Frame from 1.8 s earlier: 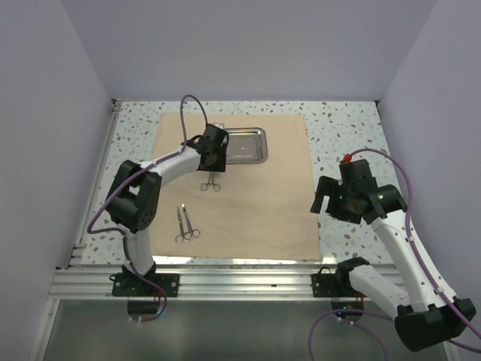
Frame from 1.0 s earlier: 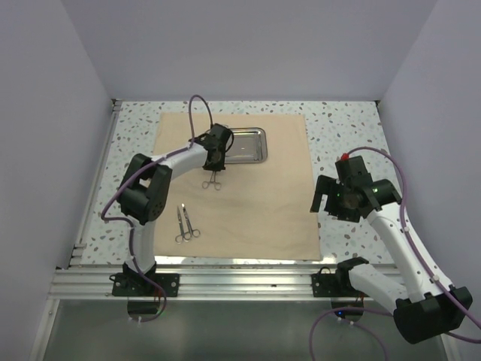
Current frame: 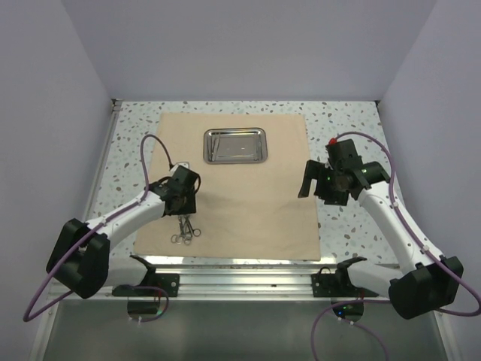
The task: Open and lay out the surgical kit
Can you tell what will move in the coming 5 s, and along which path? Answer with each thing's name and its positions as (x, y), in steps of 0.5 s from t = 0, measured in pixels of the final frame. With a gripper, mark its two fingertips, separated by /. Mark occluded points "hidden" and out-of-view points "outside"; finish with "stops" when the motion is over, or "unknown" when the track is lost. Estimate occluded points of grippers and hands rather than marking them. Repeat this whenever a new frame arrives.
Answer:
flat steel tweezers: (216, 147) (216, 147) (216, 147) (216, 147) (217, 147) (217, 153) (224, 214) (227, 219) stops
robot's left gripper: (178, 209)/(190, 209) (199, 148)/(211, 148) (217, 128)/(227, 129) (218, 137)/(223, 137) (222, 136)/(222, 136) (222, 137)/(222, 137) (228, 204)/(228, 204) (232, 179)/(249, 179) (217, 126)/(230, 125) (213, 133)/(224, 133) (212, 136)/(221, 136)
robot's right gripper: (300, 195)/(324, 201) (301, 194)/(326, 200) (302, 188)/(327, 194) (301, 187)/(326, 192) (301, 186)/(326, 191) (299, 188)/(324, 194) (299, 194)/(323, 200) (301, 196)/(325, 201) (304, 194)/(329, 199) stops

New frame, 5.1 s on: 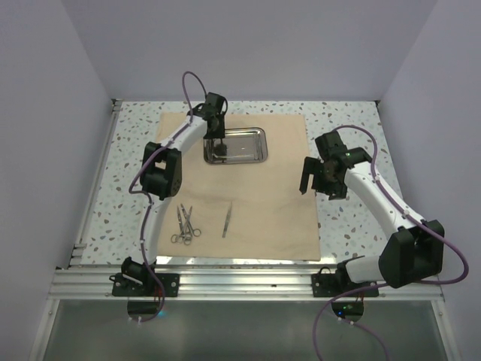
thin V-shaped steel tweezers: (213, 147) (214, 147) (216, 155) (228, 196) (234, 217) (236, 221) stops
robot's left gripper: (213, 138)/(221, 138) (218, 137)/(218, 137) (217, 142)/(217, 142) (232, 186)/(232, 186) (240, 207)/(240, 207) (239, 176)/(247, 177) (219, 131)/(224, 131) (206, 134)/(212, 135) (206, 141)/(213, 141) (207, 144)/(212, 144) (212, 143)/(212, 143)
robot's right gripper: (304, 192)/(329, 197) (303, 192)/(328, 197) (300, 192)/(324, 197) (299, 200)/(323, 206) (300, 207)/(324, 211) (300, 207)/(325, 211) (302, 202)/(326, 207) stops

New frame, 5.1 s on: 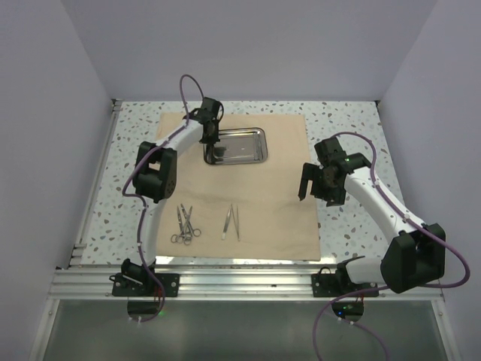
flat steel tweezers: (211, 147) hidden (227, 215) (228, 217) (231, 219) stops
robot's left gripper: (212, 143)/(212, 143) (208, 128)/(208, 128) (224, 198)/(224, 198) (230, 210)/(237, 210) (224, 179)/(243, 179) (201, 168)/(220, 169) (199, 174)/(217, 175) (198, 174)/(217, 176) (197, 174)/(215, 175) (197, 174)/(215, 176) (195, 179)/(213, 180)
robot's right gripper: (302, 198)/(326, 204) (300, 198)/(325, 203) (302, 210)/(326, 216) (304, 213)/(328, 218) (286, 154)/(309, 160) (255, 119)/(275, 124) (250, 139)/(265, 140) (253, 145)/(261, 146) (257, 146)/(258, 146) (254, 147)/(261, 147) (259, 149)/(259, 149)

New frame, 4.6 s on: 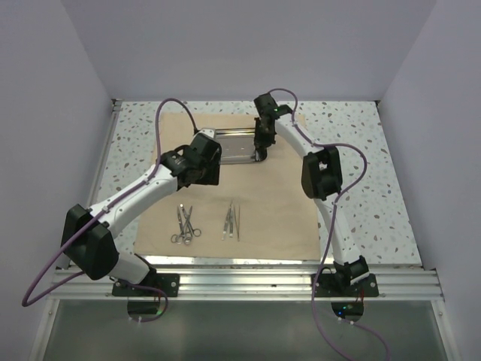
steel scalpel handle: (257, 147) (258, 148) (259, 148) (259, 148) (259, 148) (259, 148) (259, 148) (259, 146) (276, 161) (275, 205) (275, 214)
robot's left gripper: (196, 177)/(214, 178) (195, 179)/(213, 180) (198, 177)/(214, 179) (199, 177)/(215, 179) (199, 180)/(214, 182) (198, 180)/(214, 182) (198, 180)/(213, 182) (197, 181)/(212, 183) (200, 178)/(215, 180) (204, 159)/(218, 161) (201, 157)/(214, 157)
robot's right gripper: (257, 148)/(259, 148) (259, 149)/(260, 149) (260, 146)/(261, 146) (258, 145)/(262, 146) (257, 149)/(263, 149) (258, 151)/(262, 151) (259, 151)/(260, 152) (260, 146)/(261, 147) (272, 159)/(274, 159) (274, 211)/(276, 211) (271, 222)/(274, 222)

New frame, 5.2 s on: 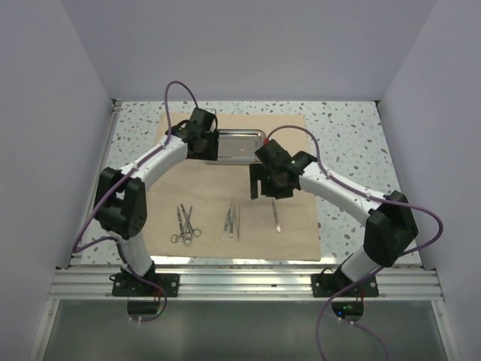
steel scalpel handle: (257, 147) (257, 147) (257, 147) (257, 147) (257, 147) (257, 147) (257, 146) (263, 149) (281, 175) (283, 212) (279, 215)
robot's left gripper: (202, 157)/(215, 158) (194, 159)/(208, 160) (187, 164)/(200, 165) (186, 165)/(199, 166) (186, 166)/(199, 166) (186, 167)/(198, 167) (186, 167)/(199, 167) (187, 166)/(199, 166) (184, 161)/(206, 161) (184, 152)/(209, 152) (184, 152)/(209, 152)
robot's right gripper: (254, 198)/(276, 198) (238, 146)/(255, 145) (252, 142)/(264, 142) (252, 148)/(261, 149) (256, 147)/(259, 148) (256, 146)/(258, 146) (259, 145)/(259, 145) (261, 141)/(261, 141) (282, 174)/(282, 174) (283, 215)/(283, 215) (267, 211)/(288, 211)

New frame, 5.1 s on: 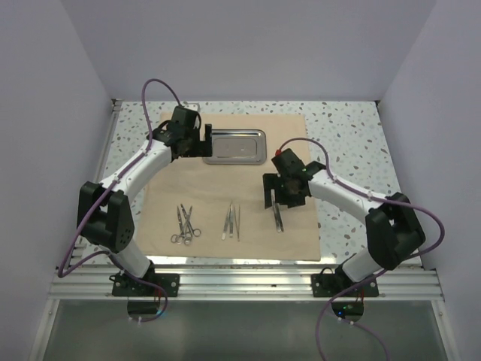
robot's left gripper: (184, 152)/(209, 152) (181, 152)/(206, 152) (175, 156)/(201, 156) (173, 157)/(198, 156) (168, 156)/(193, 154) (165, 158)/(191, 156) (165, 160)/(190, 158) (164, 163)/(189, 162) (160, 165)/(185, 163) stops
robot's right gripper: (266, 206)/(287, 205) (245, 148)/(264, 146) (249, 142)/(263, 141) (250, 147)/(262, 146) (253, 146)/(258, 146) (256, 145)/(256, 145) (251, 145)/(260, 145) (252, 139)/(257, 140) (253, 136)/(257, 137) (256, 138)/(258, 138) (259, 140)/(259, 140)

